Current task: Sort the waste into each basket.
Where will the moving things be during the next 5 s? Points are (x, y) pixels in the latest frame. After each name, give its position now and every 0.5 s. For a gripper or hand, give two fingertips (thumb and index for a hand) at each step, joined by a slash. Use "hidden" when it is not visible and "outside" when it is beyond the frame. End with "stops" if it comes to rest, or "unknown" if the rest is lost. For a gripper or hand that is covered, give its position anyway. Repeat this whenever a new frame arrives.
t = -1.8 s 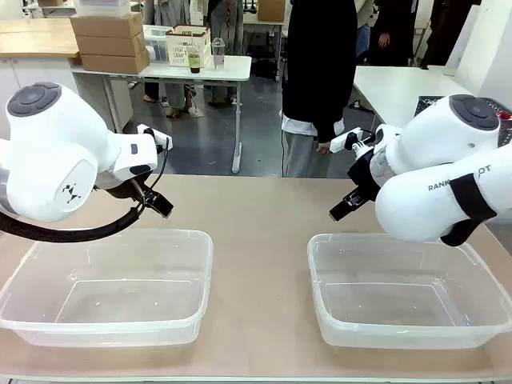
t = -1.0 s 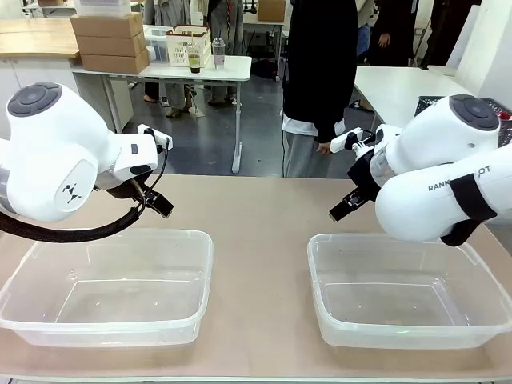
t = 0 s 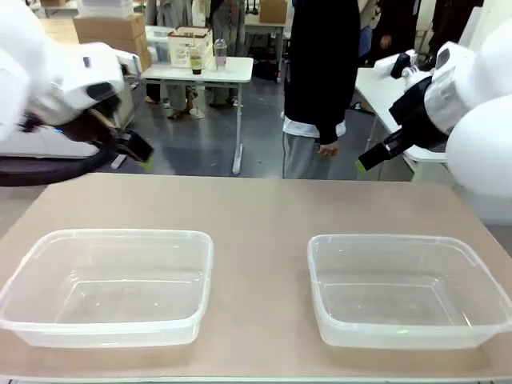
dark perforated basket: (467, 125) (467, 125) (467, 125) (462, 133) (436, 173) (427, 187) (423, 193) stops
crushed red can: hidden hidden hidden (496, 125) (456, 169) (444, 187) (438, 199) hidden hidden (434, 175) (427, 182)
crushed black Pepsi can: hidden hidden hidden hidden (436, 150) (431, 158) (426, 166) hidden hidden hidden hidden
crushed red can: hidden hidden hidden hidden (456, 194) (449, 203) (441, 215) hidden hidden hidden hidden
hand on the left: (334, 153)/(320, 154) (331, 150)/(316, 151) (319, 151)/(306, 153) (297, 156)/(290, 161) (288, 157)/(284, 164) (277, 162)/(274, 169) (266, 170)/(262, 175) outside outside outside outside
hand on the right: outside outside (413, 89)/(425, 88) (442, 103)/(451, 105) (446, 141)/(459, 142) (443, 136)/(459, 143) (438, 121)/(458, 134) outside outside outside outside
robot's left gripper: (147, 165)/(111, 150) (138, 167)/(101, 149) (146, 155)/(120, 153) (84, 75)/(102, 120) (81, 71)/(100, 121) (78, 71)/(97, 120) (86, 89)/(95, 133) outside outside outside (13, 233)/outside
robot's right gripper: (391, 149)/(358, 166) (413, 155)/(379, 174) (388, 150)/(363, 149) (442, 104)/(461, 62) (445, 105)/(470, 58) (452, 102)/(476, 55) (437, 113)/(452, 68) (290, 193)/(257, 169) (265, 222)/(229, 202) (246, 249)/(201, 233) (236, 263)/(191, 250)

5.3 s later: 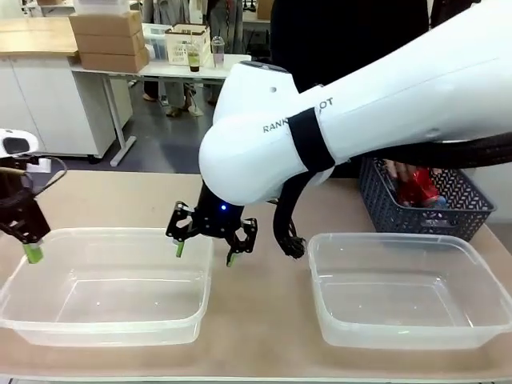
clear plastic bin: (108, 286) (108, 286) (108, 286) (108, 286) (107, 286) (106, 286) (105, 287) (114, 294) (159, 302) (194, 290) (229, 278)
crushed red can: (422, 186) (416, 189) (411, 179) (420, 187) (429, 199) (432, 203) (429, 197) (415, 193) (411, 194) hidden hidden
crushed black Pepsi can: hidden hidden (435, 175) (431, 170) hidden hidden hidden (410, 174) hidden hidden (408, 194)
crushed red can: (408, 194) (407, 194) (413, 194) hidden hidden (440, 218) (439, 216) (438, 206) (449, 206) stops
hand on the left: (394, 176)/(405, 181) (395, 179)/(405, 186) (402, 178)/(408, 182) (425, 183)/(417, 197) (433, 185)/(426, 197) (446, 187)/(442, 198) (424, 178)/(420, 191) (410, 171)/(404, 184) (421, 178)/(414, 186) outside outside
hand on the right: (428, 167)/(438, 173) outside (442, 171)/(452, 185) (439, 163)/(450, 170) outside outside (424, 167)/(429, 171) (419, 172)/(432, 171) (419, 164)/(426, 180) (415, 166)/(425, 176) (411, 169)/(424, 173)
robot's left gripper: (30, 262)/outside (24, 249)/outside (39, 284)/outside (48, 277)/(2, 279) (31, 282)/(18, 283) (31, 285)/(22, 285) (29, 286)/(27, 286) (25, 291)/(24, 291) (70, 300)/(68, 299) (70, 299)/(69, 299) (120, 280)/(118, 281)
robot's right gripper: (227, 265)/(182, 254) (229, 264)/(185, 253) (225, 269)/(182, 257) (229, 272)/(183, 264) (211, 279)/(201, 277) (210, 281)/(199, 280) (206, 282)/(203, 281) (221, 289)/(218, 289) (280, 306)/(277, 305) (276, 308)/(272, 308) (328, 276)/(324, 276)

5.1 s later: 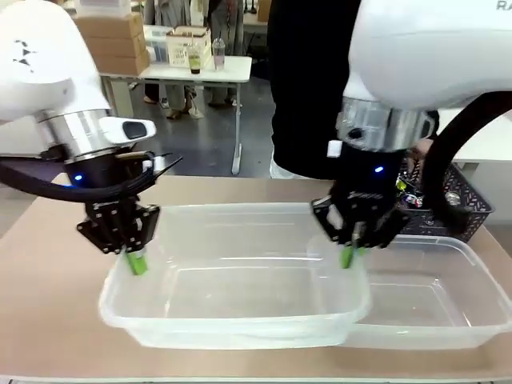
clear plastic bin: (236, 275) (275, 260) (270, 254) (271, 249) (271, 244) stops
crushed red can: hidden hidden hidden hidden hidden (393, 152) (276, 142) (262, 208) (238, 236) (219, 258) (213, 266)
crushed black Pepsi can: (408, 194) hidden hidden hidden hidden hidden hidden (421, 133) (340, 121) (268, 158) (251, 230)
crushed red can: (451, 206) (451, 205) (448, 201) (435, 202) (423, 204) (413, 205) (411, 205) (411, 205) (411, 205) (412, 202) (393, 167)
hand on the left: outside (375, 155)/(381, 169) (370, 149)/(366, 165) (368, 147)/(368, 162) (366, 144)/(370, 159) (350, 141)/(353, 157) (280, 132)/(258, 160) (280, 165)/(264, 175) (291, 134)/(274, 154) (295, 143)/(277, 166) (314, 159)/(306, 175)
hand on the right: (410, 170)/(424, 172) (437, 180)/(446, 191) (422, 176)/(427, 186) (422, 162)/(435, 172) (423, 147)/(444, 159) (422, 140)/(445, 152) (412, 161)/(418, 169) outside outside (413, 170)/(424, 185) (413, 180)/(422, 193)
robot's left gripper: (137, 275)/(135, 275) (167, 263)/(165, 264) (169, 255)/(167, 256) (178, 245)/(176, 245) stops
robot's right gripper: (350, 268)/(346, 267) (384, 255)/(381, 255) (376, 247)/(373, 247) (365, 228)/(361, 227) stops

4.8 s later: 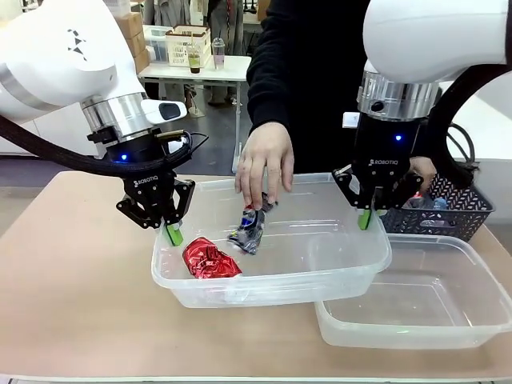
clear plastic bin: (271, 241) (271, 241) (271, 241) (271, 241) (271, 240) (271, 233) (270, 217) (268, 185) (267, 166) stops
crushed red can: (213, 266) (213, 266) (213, 266) (213, 266) (213, 265) (213, 259) (215, 242) (220, 206) (223, 185) stops
crushed black Pepsi can: (252, 225) (249, 237) (249, 237) (248, 237) (247, 236) (247, 230) (248, 214) (250, 182) (251, 163) stops
crushed red can: (414, 198) (360, 120) (272, 171) (293, 243) (286, 245) (286, 240) (284, 225) (279, 193) (277, 173) stops
hand on the left: (288, 190)/(272, 202) (354, 111)/(356, 133) (281, 136)/(258, 163) (292, 141)/(276, 149) (259, 157)/(255, 168) (241, 155)/(235, 166) (227, 148)/(225, 165) (220, 131)/(228, 162) (216, 121)/(230, 161) stops
hand on the right: (413, 180)/(422, 193) outside (416, 133)/(422, 140) outside outside outside (310, 154)/(317, 165) (318, 138)/(312, 162) (323, 128)/(309, 161) stops
robot's left gripper: (178, 245)/(176, 245) (178, 245)/(176, 245) (178, 245)/(176, 245) (178, 245)/(176, 245) (178, 245)/(176, 245) (178, 245)/(176, 245) (184, 210)/(182, 211) (199, 163)/(197, 164) stops
robot's right gripper: (368, 228)/(365, 228) (368, 228)/(365, 228) (368, 228)/(365, 228) (368, 228)/(365, 228) (368, 228)/(365, 228) (368, 228)/(365, 228) (363, 192)/(359, 192) (347, 156)/(345, 156) (343, 160)/(340, 160) stops

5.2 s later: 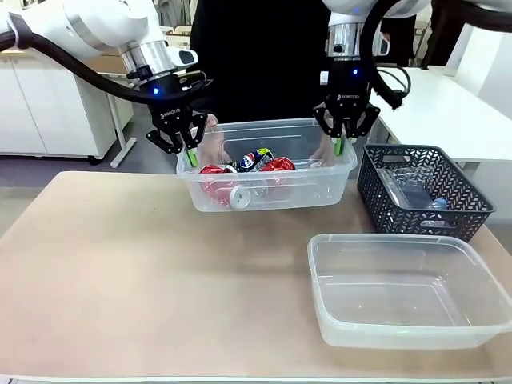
clear plastic bin: (266, 166) (266, 167) (265, 169) (263, 170) (261, 170) (258, 166) (228, 156) (156, 152) (81, 185) (67, 193) (67, 193)
crushed red can: (224, 185) (223, 187) (221, 189) (220, 190) (218, 190) (214, 186) (210, 178) hidden (75, 190) (66, 199) (66, 199)
crushed black Pepsi can: (252, 163) (251, 164) (249, 166) (248, 167) (246, 167) (243, 163) (238, 156) hidden (99, 186) stops
crushed red can: (278, 172) (276, 174) (274, 176) (272, 177) (271, 178) (267, 173) (262, 166) hidden (88, 178) stops
hand on the left: (215, 121)/(230, 161) (216, 122)/(232, 162) (215, 123)/(231, 163) (215, 125)/(229, 164) (213, 125)/(227, 164) (209, 123)/(224, 161) (205, 121)/(220, 156) outside outside outside outside
hand on the right: (324, 126)/(310, 160) (329, 126)/(309, 161) (330, 125)/(307, 162) (329, 125)/(305, 163) (327, 124)/(303, 163) (317, 121)/(299, 161) (282, 118)/(274, 160) (229, 120)/(230, 160) (288, 138)/(288, 154) (330, 145)/(337, 156) (364, 148)/(377, 159)
robot's left gripper: (207, 160)/(182, 168) (204, 137)/(166, 147) (196, 137)/(155, 148) (196, 136)/(155, 147) (196, 136)/(155, 147) (178, 137)/(130, 151) (239, 223)/(187, 237) (228, 217)/(176, 231) (320, 281)/(267, 303) (351, 298)/(298, 320) (338, 292)/(289, 309)
robot's right gripper: (357, 149)/(324, 149) (365, 137)/(324, 135) (363, 141)/(322, 138) (364, 141)/(322, 138) (364, 142)/(322, 139) (383, 154)/(336, 154) (507, 224)/(453, 227) (506, 225)/(452, 229) outside/(501, 248) outside/(506, 268) outside/(474, 283)

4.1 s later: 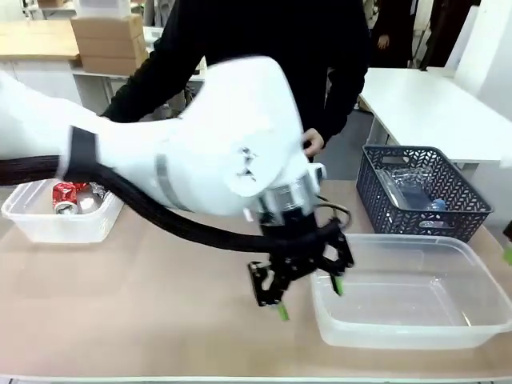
clear plastic bin: (408, 290) (408, 290) (408, 290) (408, 290) (408, 290) (407, 291) (406, 290) (408, 290) (362, 256) (302, 232) (278, 235)
hand on the left: outside outside outside (389, 120)/(384, 133) (416, 180)/(419, 202) (428, 177)/(425, 192) (428, 187)/(427, 200) (403, 167)/(402, 183) (404, 165)/(400, 178) (408, 167)/(402, 178) outside
hand on the right: (304, 142)/(305, 154) (337, 146)/(345, 157) (370, 149)/(385, 159) (403, 152)/(425, 162) (404, 159)/(425, 185) (412, 157)/(429, 174) (413, 164)/(437, 182) (412, 180)/(446, 195) (421, 169)/(445, 188) (430, 166)/(441, 185) (433, 172)/(440, 188)
robot's left gripper: (339, 293)/(285, 316) (351, 297)/(299, 319) (336, 290)/(287, 305) (340, 291)/(294, 303) (329, 294)/(309, 299) (321, 292)/(316, 293) (316, 296)/(313, 297) (317, 292)/(313, 293) (276, 254)/(272, 255) (192, 230)/(188, 231) (176, 247)/(173, 247)
robot's right gripper: outside/(510, 258) outside/(505, 268) outside/(471, 286) (510, 290)/(469, 290) (496, 299)/(485, 299) (492, 302)/(491, 302) (496, 302)/(492, 302) (502, 307)/(498, 307) (491, 278)/(486, 277) (404, 231)/(400, 230) (377, 231)/(372, 229)

